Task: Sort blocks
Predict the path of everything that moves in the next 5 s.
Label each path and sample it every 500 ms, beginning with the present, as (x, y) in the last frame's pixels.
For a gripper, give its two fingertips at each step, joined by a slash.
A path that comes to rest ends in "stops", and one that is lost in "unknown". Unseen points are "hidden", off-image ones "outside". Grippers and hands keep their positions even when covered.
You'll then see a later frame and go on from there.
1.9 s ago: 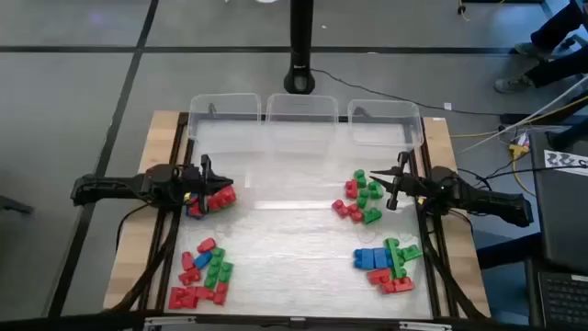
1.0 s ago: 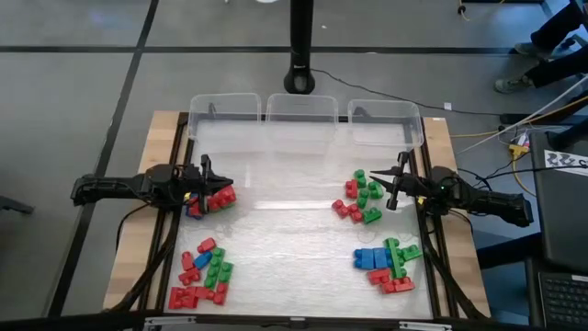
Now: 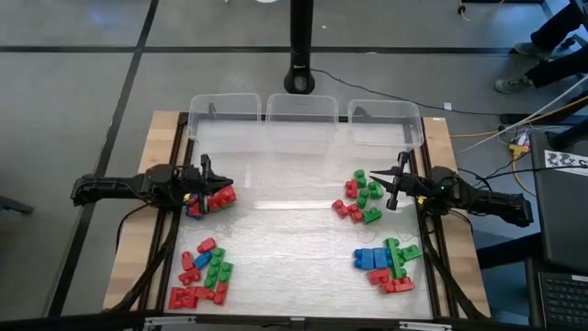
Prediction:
small red block: (220, 184) (220, 184) (220, 184) (220, 184) (220, 184) (220, 184) hidden hidden (222, 184) (228, 181) (235, 172)
robot's left gripper: (233, 181)/(233, 182) (229, 175)/(229, 175) (229, 169)/(229, 169) (255, 160)/(255, 160) (241, 143)/(246, 157) (224, 160)/(231, 176) (209, 189)/(220, 202) (207, 193)/(217, 206) (212, 189)/(220, 204) (214, 193)/(221, 207) (217, 193)/(223, 205)
robot's right gripper: (369, 176)/(370, 172) (370, 173)/(371, 169) (375, 163)/(377, 159) stops

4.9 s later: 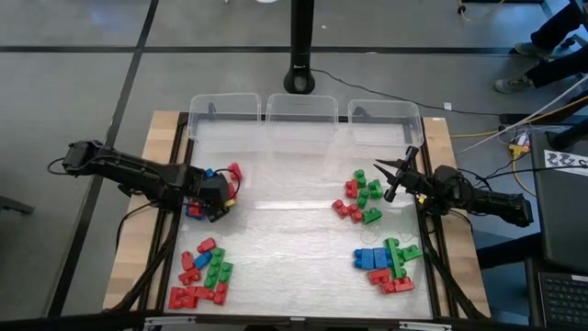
large red block: (222, 193) (232, 168) (242, 143) (227, 112) (223, 109) (222, 115) (221, 122) (220, 128) stops
robot's left gripper: (216, 193)/(222, 205) (228, 187)/(234, 200) (233, 138)/(242, 151) (213, 111)/(225, 121) (212, 116)/(224, 124) (214, 113)/(227, 121) (212, 112)/(229, 123) (213, 118)/(232, 131) (227, 142)/(243, 157) (225, 164)/(243, 174) (224, 167)/(244, 172)

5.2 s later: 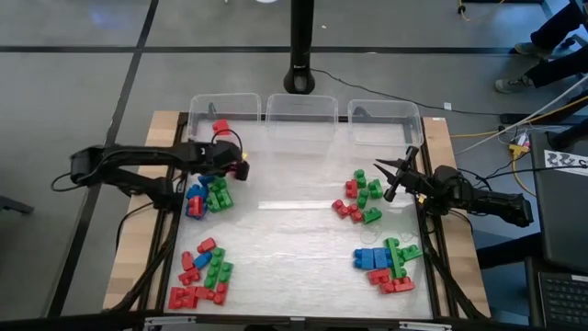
small red block: (234, 169) (236, 171) (238, 173) (237, 173) (237, 173) hidden hidden hidden (227, 113) (235, 118) (244, 124)
robot's left gripper: (225, 166)/(245, 170) (228, 167)/(248, 171) (229, 168)/(249, 173) (231, 168)/(247, 172) (234, 168)/(245, 172) (236, 168)/(245, 171) (244, 170)/(252, 174) (245, 144)/(253, 148) (225, 109)/(234, 115) (218, 105)/(228, 110) (212, 104)/(230, 112)

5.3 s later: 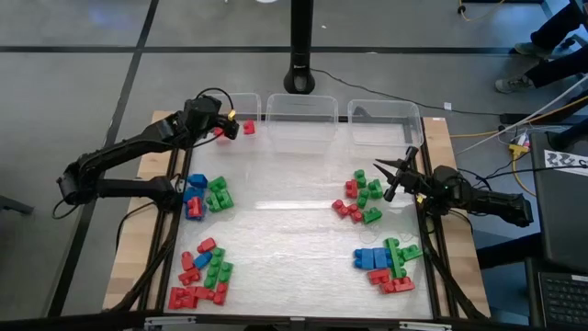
robot's left gripper: (217, 106)/(234, 115) (246, 154)/(255, 169) (220, 185)/(233, 200) (196, 196)/(213, 207) (191, 201)/(209, 211) (188, 205)/(206, 213) (193, 206)/(202, 211) (194, 208)/(203, 212) (196, 207)/(204, 211) stops

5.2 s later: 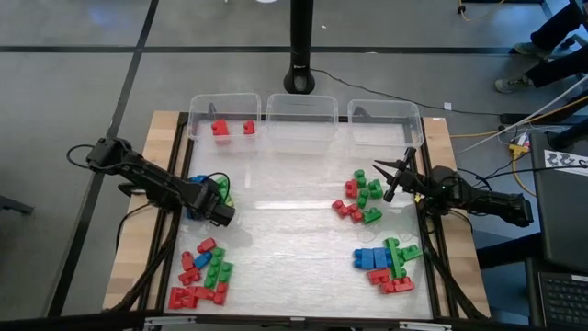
small red block: hidden hidden hidden hidden hidden (228, 112) (232, 106) (232, 126) hidden (231, 131) (231, 131)
robot's left gripper: (198, 204)/(204, 208) (198, 200)/(208, 207) (203, 197)/(207, 201) (204, 195)/(205, 195) (227, 143)/(227, 143) (227, 110)/(227, 110) (227, 95)/(229, 97) (236, 99)/(244, 107) (262, 142)/(267, 153) (271, 162)/(274, 173) (270, 164)/(273, 175)
robot's right gripper: (372, 165)/(374, 162) (372, 165)/(374, 162) (372, 165)/(374, 162) (372, 165)/(373, 162) (372, 165)/(373, 162) (373, 162)/(375, 159) (373, 163)/(375, 160) (371, 168)/(374, 162) (365, 186)/(368, 167) (348, 198)/(344, 181) (344, 218)/(341, 204)

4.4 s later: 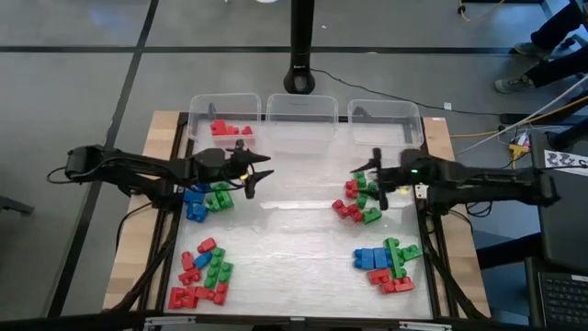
small red block: (340, 208) (340, 208) (340, 208) (332, 207) (325, 200) (324, 200) (322, 200) (315, 189) (307, 179) (299, 169) (279, 133)
robot's left gripper: (271, 160)/(274, 171) (270, 164)/(273, 175) (270, 164)/(273, 175) (270, 164)/(273, 175) (270, 164)/(274, 175) (270, 164)/(273, 175) (271, 165)/(275, 175) (275, 164)/(278, 175) (275, 164)/(278, 175) (273, 160)/(276, 171) (241, 127)/(248, 137)
robot's right gripper: (351, 192)/(348, 175) (342, 218)/(338, 204) (343, 216)/(343, 202) (334, 214)/(333, 200) (328, 208)/(328, 194) (326, 210)/(328, 196) (324, 207)/(323, 196) (322, 201)/(320, 194) (315, 192)/(313, 185) (300, 170)/(298, 162) (278, 135)/(278, 126)

